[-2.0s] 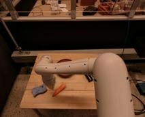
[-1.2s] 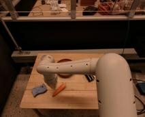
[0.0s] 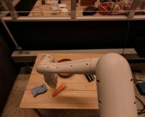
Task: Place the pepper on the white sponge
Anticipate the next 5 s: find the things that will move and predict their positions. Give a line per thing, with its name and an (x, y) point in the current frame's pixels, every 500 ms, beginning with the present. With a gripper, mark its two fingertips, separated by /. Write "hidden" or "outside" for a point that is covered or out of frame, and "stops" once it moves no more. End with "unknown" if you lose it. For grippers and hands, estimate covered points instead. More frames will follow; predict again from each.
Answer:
robot's right gripper: (58, 89)/(51, 88) (58, 89)/(52, 88) (60, 89)/(51, 88) (60, 89)/(52, 87) (60, 89)/(52, 87) (60, 88)/(52, 87) (60, 88)/(52, 86) (60, 88)/(52, 86) (61, 89)/(51, 86) (62, 89)/(50, 86) (64, 90)/(50, 86)

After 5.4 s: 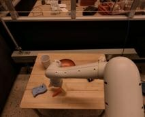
orange carrot-shaped pepper: (59, 90) (58, 90) (57, 90) (52, 88) (49, 86) (47, 85) (46, 84) (43, 84) (41, 85) stops
robot's right gripper: (65, 92)/(51, 88) (62, 93)/(54, 90) (59, 92)/(56, 91) (54, 90)/(52, 89) (50, 88)/(48, 88) (48, 87)/(46, 87) (47, 87)/(44, 87) (43, 87)/(41, 87) (42, 87)/(39, 87) (41, 86)/(38, 86) (41, 86)/(36, 87)

